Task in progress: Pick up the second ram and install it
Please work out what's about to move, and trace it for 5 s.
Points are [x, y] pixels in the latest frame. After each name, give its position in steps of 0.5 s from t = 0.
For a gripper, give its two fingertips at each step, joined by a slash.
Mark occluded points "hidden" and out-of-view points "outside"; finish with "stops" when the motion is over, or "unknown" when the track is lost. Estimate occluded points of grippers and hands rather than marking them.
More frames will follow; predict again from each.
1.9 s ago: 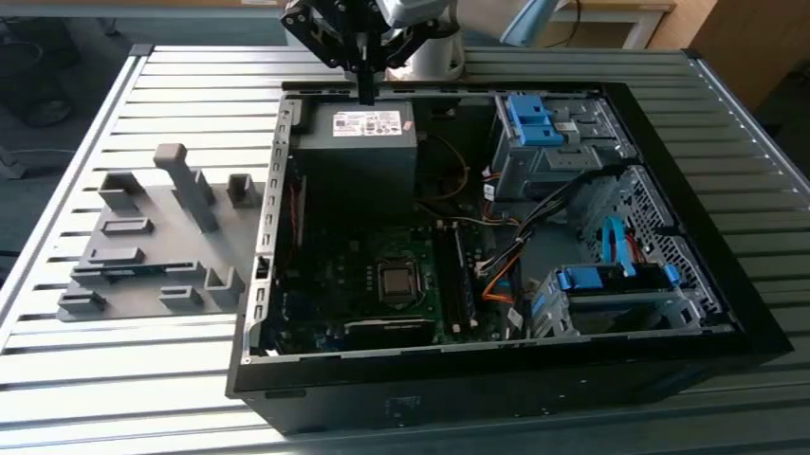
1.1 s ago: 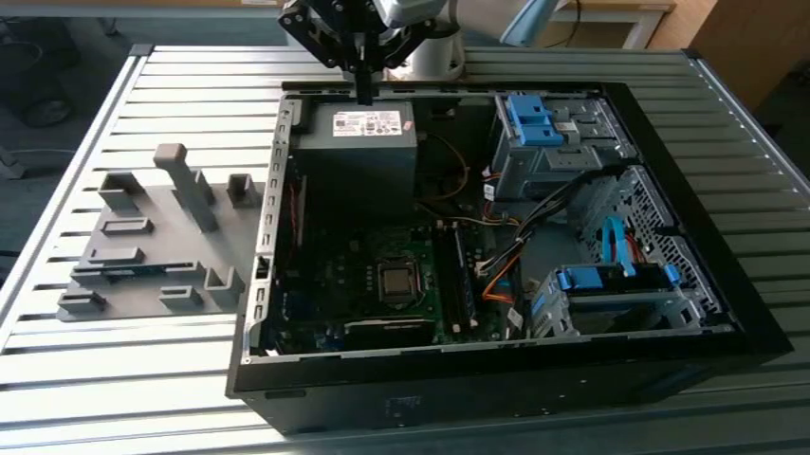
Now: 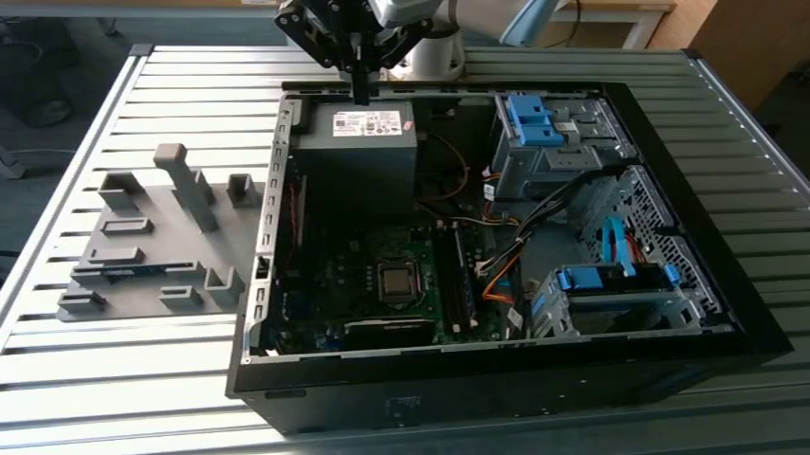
gripper: [362, 106]/[361, 106] [360, 106]/[360, 106] [359, 106]/[358, 106] [357, 106]/[357, 106] [356, 106]/[355, 106] [354, 106]/[354, 106] [352, 106]/[352, 106] [351, 107]/[350, 107] stops

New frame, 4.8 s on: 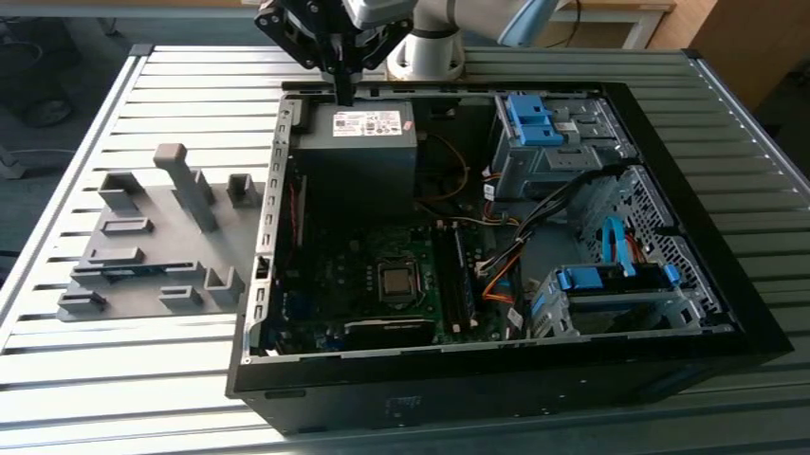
gripper: [346, 107]/[345, 107] [344, 107]/[343, 107] [342, 107]/[341, 107] [340, 108]/[339, 108] [338, 108]/[338, 108] [336, 108]/[335, 108] [333, 108]/[333, 108] [331, 108]/[331, 108] [329, 109]/[329, 109] [326, 109]/[326, 109] [322, 109]/[322, 109]

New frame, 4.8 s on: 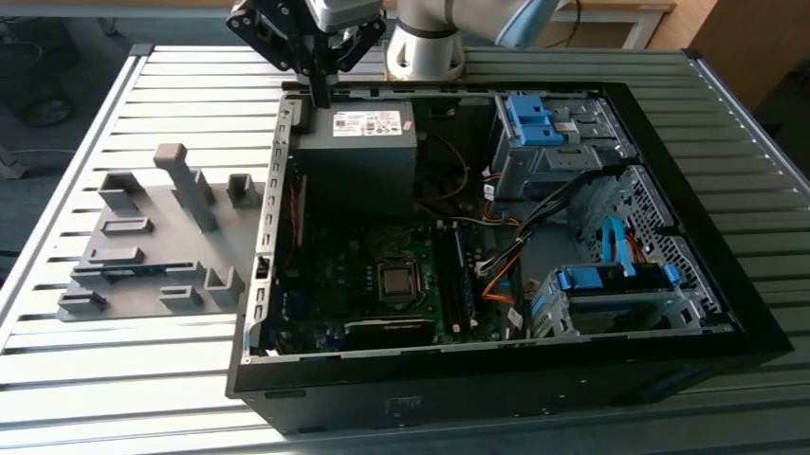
gripper: [324, 109]/[323, 109] [320, 109]/[320, 109] [317, 110]/[317, 110] [315, 110]/[314, 110] [311, 110]/[311, 110] [308, 110]/[307, 110] [305, 110]/[304, 110] [301, 111]/[300, 111] [298, 111]/[297, 111] stops

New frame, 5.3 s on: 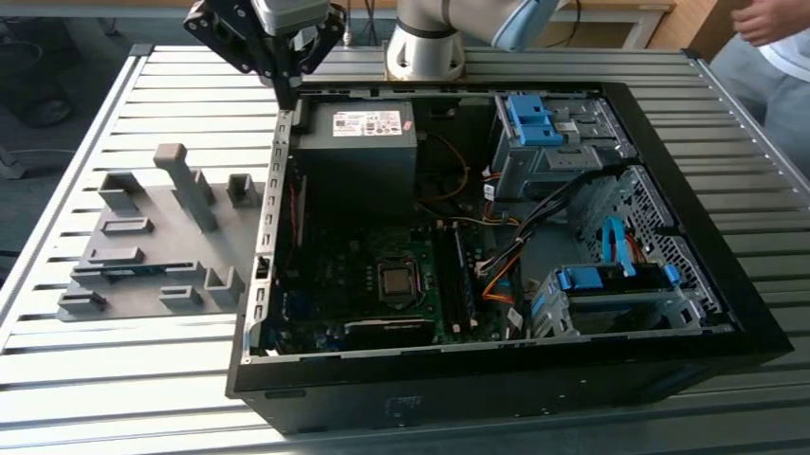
gripper: [290, 111]/[289, 111] [287, 112]/[287, 112] [285, 112]/[284, 112] [283, 112]/[282, 112] [282, 112]/[281, 112] [281, 112]/[280, 112] [278, 112]/[277, 112] [275, 112]/[274, 112] [271, 112]/[270, 112] [266, 112]/[265, 112] [261, 113]/[260, 113]

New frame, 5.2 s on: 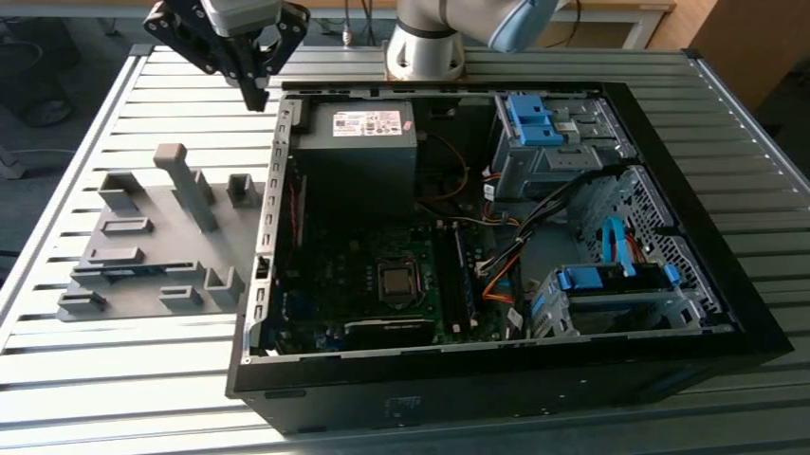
gripper: [259, 113]/[258, 113] [254, 113]/[253, 113] [249, 113]/[249, 113] [244, 113]/[243, 113] [239, 113]/[238, 113] [234, 114]/[234, 114] [230, 114]/[229, 114] [226, 114]/[226, 114] [222, 114]/[221, 114] [218, 114]/[218, 114] [214, 114]/[213, 114]

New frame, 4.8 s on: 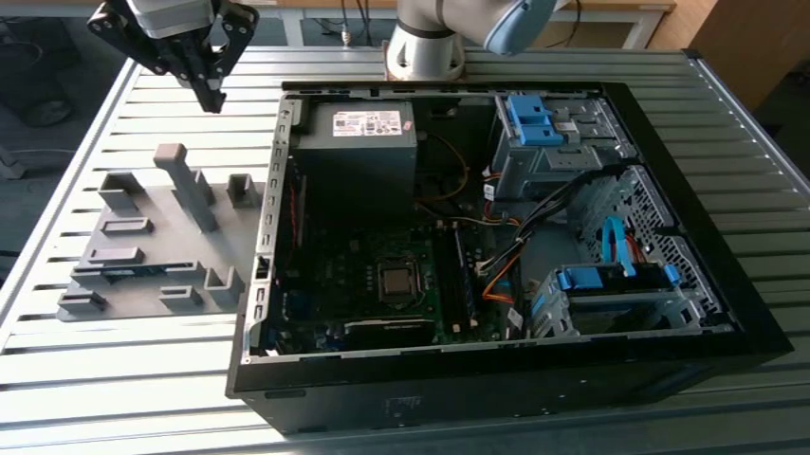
gripper: [216, 114]/[215, 114] [212, 115]/[211, 115] [209, 115]/[208, 115] [205, 115]/[204, 115] [202, 115]/[201, 115] [198, 115]/[198, 115] [195, 115]/[194, 115] [191, 116]/[191, 116] [188, 116]/[187, 116] [184, 116]/[183, 116] [181, 116]/[180, 116]

